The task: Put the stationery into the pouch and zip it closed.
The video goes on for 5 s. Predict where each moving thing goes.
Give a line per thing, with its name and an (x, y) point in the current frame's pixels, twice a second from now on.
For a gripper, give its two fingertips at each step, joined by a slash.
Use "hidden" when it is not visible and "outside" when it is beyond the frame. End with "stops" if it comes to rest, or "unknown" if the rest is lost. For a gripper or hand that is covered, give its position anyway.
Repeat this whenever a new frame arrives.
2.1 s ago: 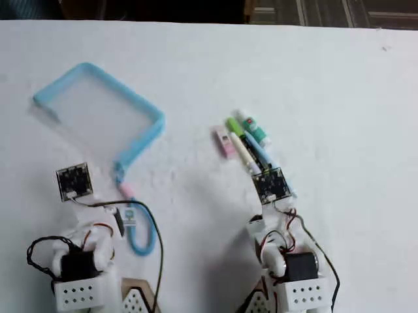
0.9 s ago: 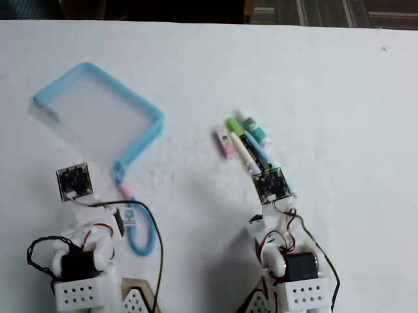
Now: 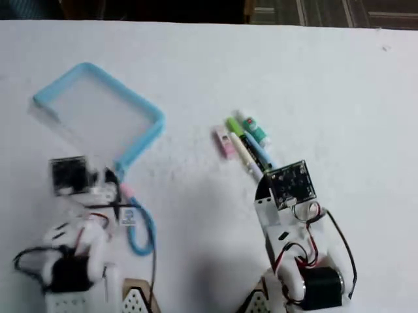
clear pouch with blue zipper: (98, 119) (98, 119) (98, 119) (98, 119) (101, 119) (108, 118) (109, 117) (110, 118) (111, 118) (114, 120) (119, 124)
left gripper: (107, 168)/(95, 171) outside outside outside outside (31, 167)/(17, 171) (121, 149)/(100, 152) (146, 139)/(108, 142) (163, 157)/(126, 149) (152, 162)/(135, 154) (140, 151)/(118, 146)
right gripper: (264, 175)/(272, 172) (211, 189)/(221, 181) (158, 203)/(170, 190) (128, 210)/(139, 197) (147, 196)/(154, 190) (188, 170)/(195, 165) (191, 170)/(198, 165) (193, 176)/(199, 171) (193, 170)/(200, 165) (197, 166)/(204, 162) (192, 151)/(199, 146)

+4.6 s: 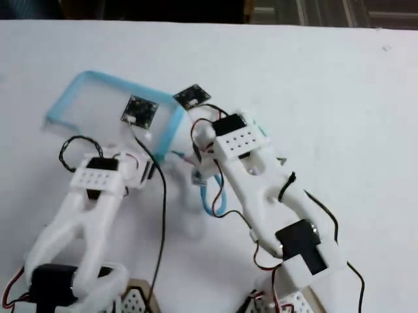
clear pouch with blue zipper: (115, 120) (120, 125) (129, 132) (150, 141) (155, 138) (155, 139) (160, 138) (152, 138) (140, 139) (131, 139) (125, 140)
left gripper: (149, 162)/(136, 155) (138, 149)/(113, 143) (120, 137)/(82, 137) (91, 138)/(40, 150) (137, 152)/(84, 156) (155, 133)/(106, 138) (156, 130)/(124, 126) (147, 126)/(126, 123) (134, 122)/(122, 122) (126, 122)/(116, 122) (118, 123)/(109, 123)
right gripper: (198, 166)/(204, 161) (191, 147)/(198, 142) (178, 122)/(185, 117) (149, 83)/(157, 79) (146, 82)/(153, 79) (146, 83)/(154, 80) (147, 82)/(154, 80) (151, 102)/(167, 89) (157, 129)/(185, 102) (146, 142)/(178, 99) (141, 137)/(156, 115)

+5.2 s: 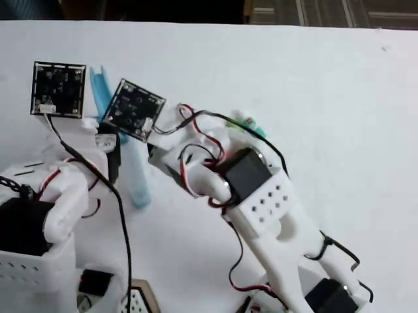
clear pouch with blue zipper: (123, 140) (134, 137) (150, 138) (210, 98) (242, 77) (218, 104) (180, 141) (143, 178) (132, 187) (134, 180) (134, 177)
left gripper: (115, 123)/(106, 123) (131, 126)/(122, 125) (142, 137)/(134, 134) (132, 146)/(124, 142) (117, 144)/(109, 140) (101, 147)/(90, 146) (82, 155)/(66, 157) (63, 163)/(42, 168) (81, 163)/(60, 166) (105, 156)/(89, 158) (106, 153)/(92, 155)
right gripper: (142, 136)/(149, 128) (172, 80)/(179, 74) (199, 40)/(208, 34) (251, 17)/(262, 13) (264, 10)/(275, 7) (238, 34)/(248, 30) (211, 69)/(221, 64) (185, 103)/(193, 98) (187, 112)/(195, 107) (200, 108)/(207, 103) (198, 111)/(206, 106)

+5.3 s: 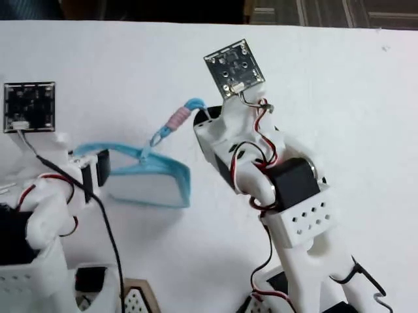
clear pouch with blue zipper: (134, 176) (136, 172) (136, 158) (136, 152) stops
green and black marker: hidden hidden (252, 151) (252, 151) (252, 151) hidden hidden (257, 152) (265, 155) (263, 156) (260, 160)
white pen: hidden hidden (253, 168) (253, 168) (253, 168) (253, 168) (254, 168) (252, 174) (246, 183) stops
light blue pen: hidden hidden (270, 164) (270, 164) (270, 164) (270, 164) hidden hidden hidden (284, 153) (284, 153)
left gripper: (106, 151)/(94, 153) (99, 162)/(90, 158) (97, 144)/(90, 141) (95, 131)/(89, 128) stops
right gripper: (197, 113)/(205, 108) (213, 108)/(221, 102) (256, 126)/(273, 116) (267, 152)/(298, 134) (256, 159)/(287, 142) (242, 153)/(266, 140) (241, 149)/(259, 139) (244, 146)/(258, 138) (245, 146)/(260, 137) (246, 148)/(265, 139) (241, 153)/(260, 143)

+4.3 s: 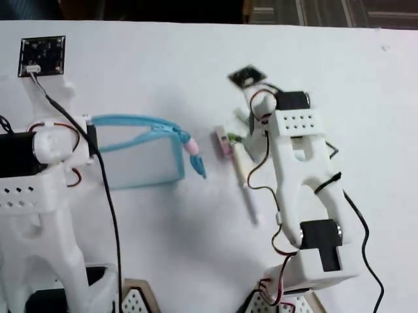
green and black marker: (265, 155) (261, 158) (258, 162) (256, 164) (254, 167) hidden (250, 166) (251, 163) (253, 136) (245, 99) (225, 70)
white pen: (246, 183) (247, 182) (248, 181) (248, 181) (248, 182) (248, 182) (249, 179) (252, 177) (251, 151) (243, 151) (233, 210)
pink eraser: (224, 142) (223, 142) (223, 142) (221, 142) (218, 143) (217, 143) (214, 143) stops
right gripper: (248, 147)/(266, 137) (243, 151)/(262, 141) (238, 156)/(257, 145) (234, 159)/(253, 149) (242, 151)/(261, 141) (223, 160)/(246, 149) (234, 159)/(247, 152) (240, 154)/(250, 148) (244, 123)/(253, 118) (238, 89)/(247, 85) (220, 70)/(229, 66)

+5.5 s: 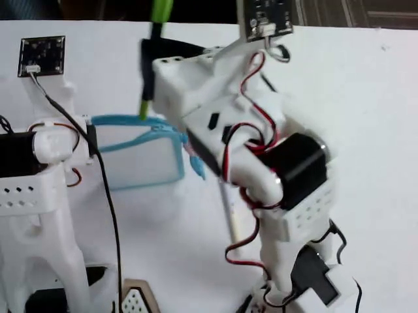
green and black marker: (154, 49) (125, 59) (123, 67) (122, 75) (120, 83) (118, 90) (140, 140) (134, 160) stops
right gripper: (144, 47)/(154, 40) (114, 63)/(126, 57) (113, 68)/(125, 62) (112, 73)/(124, 68) (110, 79)/(123, 73) (106, 82)/(120, 72) (133, 102)/(158, 83) (169, 90)/(199, 72) (201, 164)/(225, 150) (214, 194)/(233, 184) (221, 192)/(231, 186)

